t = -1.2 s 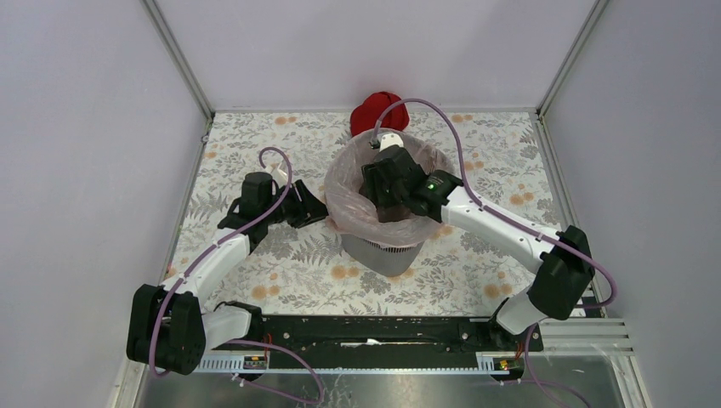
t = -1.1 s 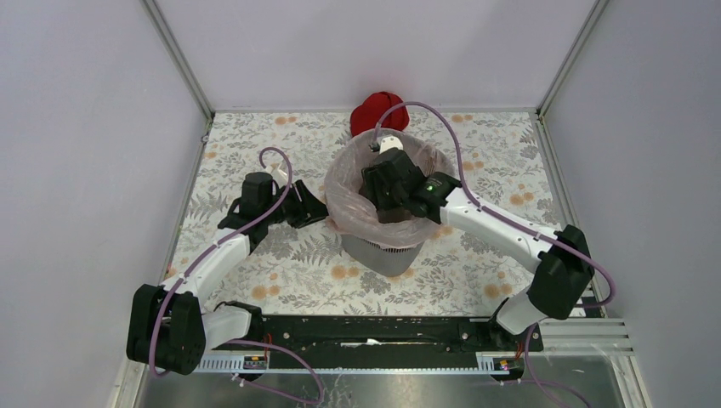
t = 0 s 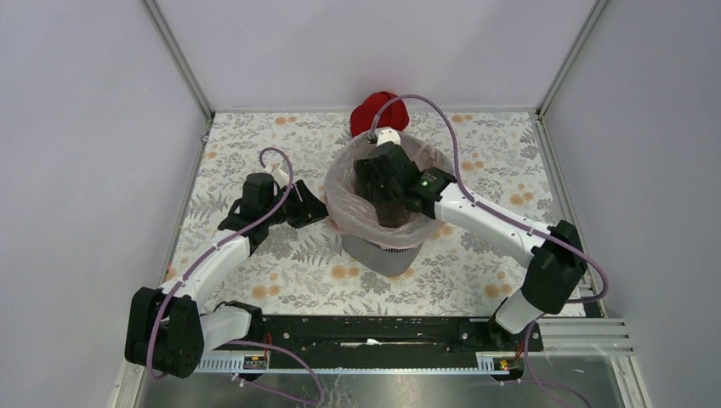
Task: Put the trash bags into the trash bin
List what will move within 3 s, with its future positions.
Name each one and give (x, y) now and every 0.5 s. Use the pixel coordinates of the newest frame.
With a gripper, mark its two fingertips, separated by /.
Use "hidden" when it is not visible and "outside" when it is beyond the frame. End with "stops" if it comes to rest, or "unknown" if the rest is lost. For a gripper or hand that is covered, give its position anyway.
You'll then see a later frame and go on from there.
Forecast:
grey trash bin lined with pink bag: (388, 201) (388, 201) (365, 206) (331, 214) (297, 222) (285, 222) (284, 222)
robot's left gripper: (326, 215)/(333, 211) (277, 186)/(302, 174) (280, 146)/(304, 142) (287, 158)/(307, 161) (274, 158)/(296, 164) (258, 149)/(283, 158) (234, 127)/(265, 133)
robot's right gripper: (361, 191)/(388, 184) (387, 150)/(424, 139) (450, 126)/(484, 132) (412, 169)/(432, 174) (331, 196)/(349, 193) (315, 163)/(341, 157) (425, 136)/(461, 126)

